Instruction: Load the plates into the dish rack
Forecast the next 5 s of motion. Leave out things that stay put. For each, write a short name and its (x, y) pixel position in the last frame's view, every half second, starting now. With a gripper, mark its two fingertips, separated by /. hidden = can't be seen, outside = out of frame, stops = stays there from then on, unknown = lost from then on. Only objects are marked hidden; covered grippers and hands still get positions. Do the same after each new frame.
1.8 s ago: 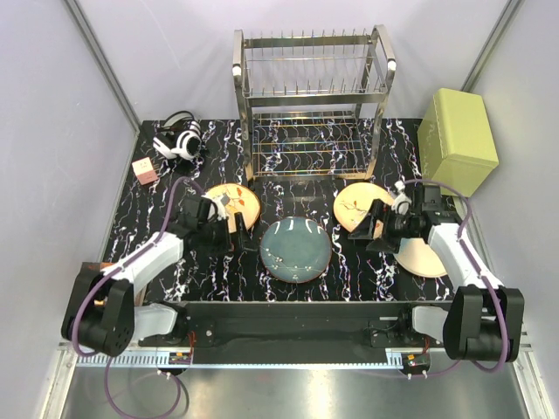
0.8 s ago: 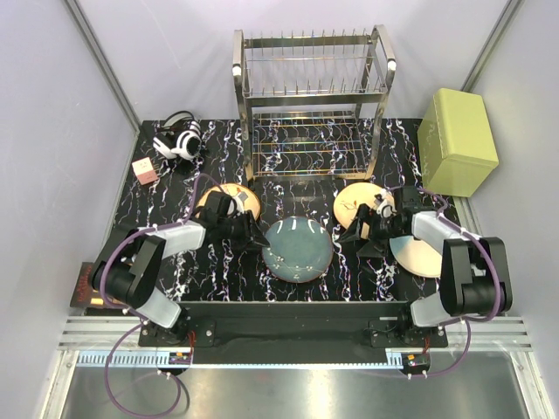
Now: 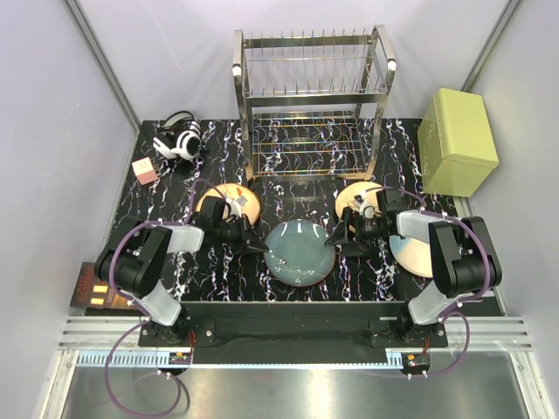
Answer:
dark teal plate: (300, 252) (297, 253) (294, 252) (291, 250) (290, 246) (289, 227) (295, 223) (299, 217) (327, 125) (363, 23) (357, 24)
robot's left gripper: (268, 248)/(268, 248) (266, 249)/(266, 249) (265, 245)/(265, 245) (263, 241)/(263, 241) (260, 241)/(260, 241) (261, 224)/(261, 224) (265, 225)/(265, 225) (259, 223)/(268, 222) (234, 205)/(247, 206) (228, 208)/(243, 211) (228, 211)/(243, 213)
robot's right gripper: (326, 245)/(339, 254) (315, 249)/(324, 255) (313, 253)/(319, 258) (310, 252)/(315, 256) (311, 248)/(315, 251) (308, 221)/(310, 223) (304, 213)/(307, 216) (309, 215)/(310, 215) (349, 101)/(351, 100) (383, 18)/(386, 18) (374, 19)/(377, 19)

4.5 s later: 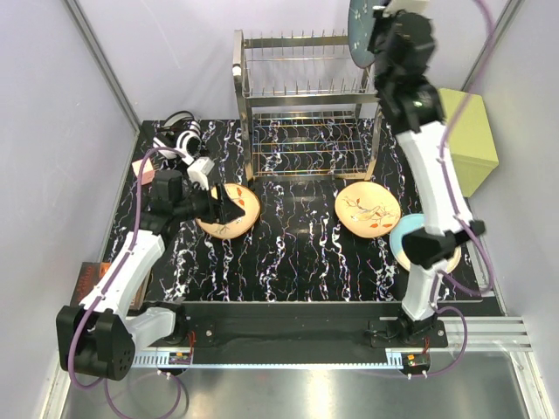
dark teal plate: (363, 23) (357, 24) hidden hidden hidden (370, 42) stops
peach plate with bird and branch pattern: (228, 210) (228, 210) (228, 210) (228, 210) (228, 210) (228, 210) (228, 210) (228, 210) (228, 210) (235, 210) (252, 235)
robot's left gripper: (229, 208)/(243, 211) (228, 210)/(243, 212) (229, 210)/(244, 211) (230, 209)/(245, 210) (230, 209)/(245, 210) (231, 210)/(246, 211) (220, 208)/(238, 208) (181, 188)/(199, 182) (193, 208)/(203, 204) (208, 212)/(209, 212) (225, 239)/(225, 239)
robot's right gripper: (385, 14)/(388, 15) (373, 22)/(376, 22) (378, 16)/(381, 15) (386, 28)/(389, 27) (381, 37)/(383, 36) (373, 41)/(386, 40) (377, 24)/(411, 21) (350, 127)/(383, 117) (320, 211)/(342, 213) (309, 225)/(327, 234) (294, 236)/(309, 245)

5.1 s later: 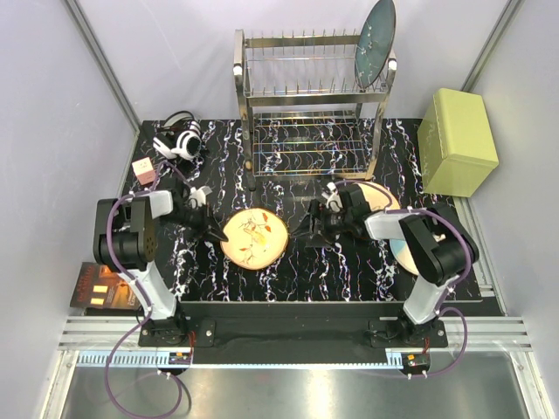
peach plate with bird and branch pattern: (254, 238) (259, 242) (261, 244) (262, 251) (262, 251) (268, 232) (289, 183) (321, 68) (371, 11) (356, 23) (358, 30)
robot's left gripper: (226, 240)/(226, 240) (235, 246)/(235, 246) (236, 244)/(236, 244) (239, 244)/(239, 244) (240, 238)/(240, 238) (231, 226)/(236, 224) (221, 216)/(226, 216) (221, 211)/(226, 211) (221, 209)/(226, 210) (222, 208)/(227, 207) (222, 205)/(227, 205)
robot's right gripper: (292, 236)/(307, 245) (272, 231)/(283, 239) (272, 232)/(284, 239) (283, 262)/(286, 264) (282, 261)/(282, 261) (290, 232)/(291, 231) (309, 200)/(310, 200) (347, 91)/(348, 90) (392, 17)/(393, 17) (373, 35)/(374, 35) (373, 41)/(374, 41)

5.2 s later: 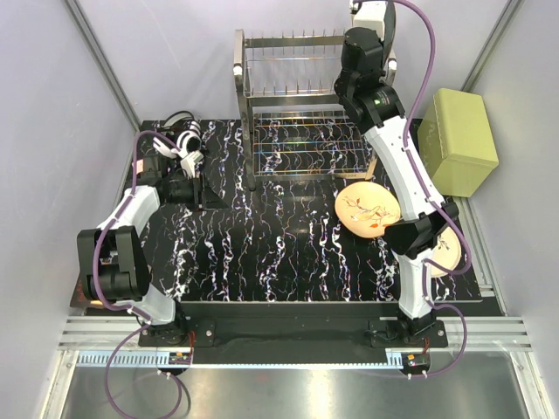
peach plate with bird and branch pattern: (359, 33) (357, 42) (358, 44) (362, 44) stops
peach plate with bird and branch pattern: (367, 209) (367, 209) (367, 209) (367, 209) (367, 209) (367, 209) (367, 209) (367, 209) (367, 210) (355, 216) (309, 235)
robot's left gripper: (222, 207)/(228, 206) (223, 207)/(228, 206) (223, 208)/(228, 207) (223, 208)/(228, 207) (223, 208)/(229, 207) (228, 206)/(242, 208) (289, 217)/(304, 210) (330, 215)/(340, 210) (335, 217)/(344, 213) (330, 219)/(330, 219) (280, 239)/(280, 239)
robot's right gripper: (377, 48)/(378, 48) (370, 62)/(370, 62) (370, 66)/(371, 66) (368, 64)/(372, 65) (361, 54)/(378, 57) (364, 78)/(407, 76) (384, 197)/(418, 191) (388, 216)/(421, 214) (386, 218)/(419, 217) (383, 219)/(416, 219) (340, 226)/(360, 229)

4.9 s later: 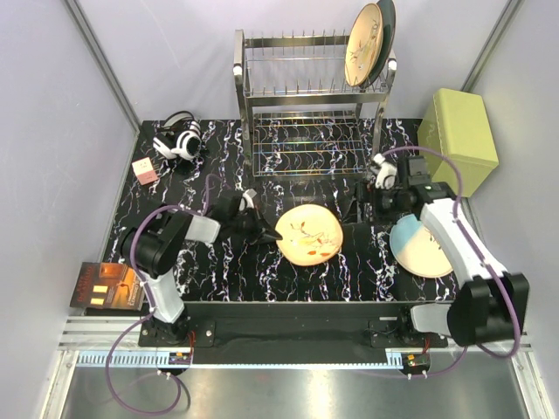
peach plate with bird and branch pattern: (309, 235) (308, 242) (309, 242) (308, 242) (309, 240) (324, 204) (328, 105) (342, 41) (343, 26) (344, 25) hidden
robot's left gripper: (282, 237)/(282, 237) (282, 240)/(282, 240) (283, 239)/(283, 239) (282, 238)/(282, 238) (280, 236)/(284, 234) (250, 213)/(258, 213) (245, 210)/(254, 213) (244, 217)/(253, 220) stops
robot's right gripper: (343, 223)/(365, 224) (328, 234)/(342, 241) (325, 232)/(331, 238) (320, 236)/(325, 239) (324, 238)/(325, 239) (340, 195)/(342, 195) (346, 96)/(350, 95) (367, 41)/(372, 41) (357, 23)/(361, 23) (362, 29)/(366, 30) (363, 44)/(367, 44)

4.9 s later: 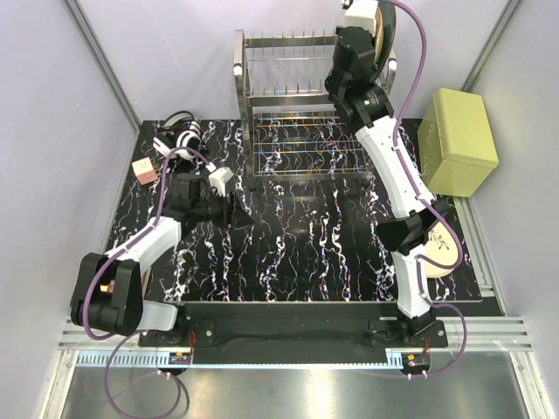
robot's left gripper: (245, 218)/(254, 221) (243, 217)/(252, 219) (241, 218)/(250, 219) (238, 215)/(250, 217) (249, 209)/(267, 213) (327, 246)/(342, 246) (370, 253)/(384, 249) (387, 249)/(396, 245) (386, 247)/(393, 243) (383, 243)/(390, 239) (367, 242)/(375, 237)
robot's right gripper: (367, 38)/(371, 39) (358, 50)/(362, 50) (352, 49)/(362, 50) (346, 40)/(372, 42) (385, 42)/(429, 45) (438, 171)/(480, 173) (431, 209)/(470, 216) (430, 220)/(466, 220) (443, 243)/(474, 247) (435, 242)/(462, 246) (429, 242)/(454, 244)

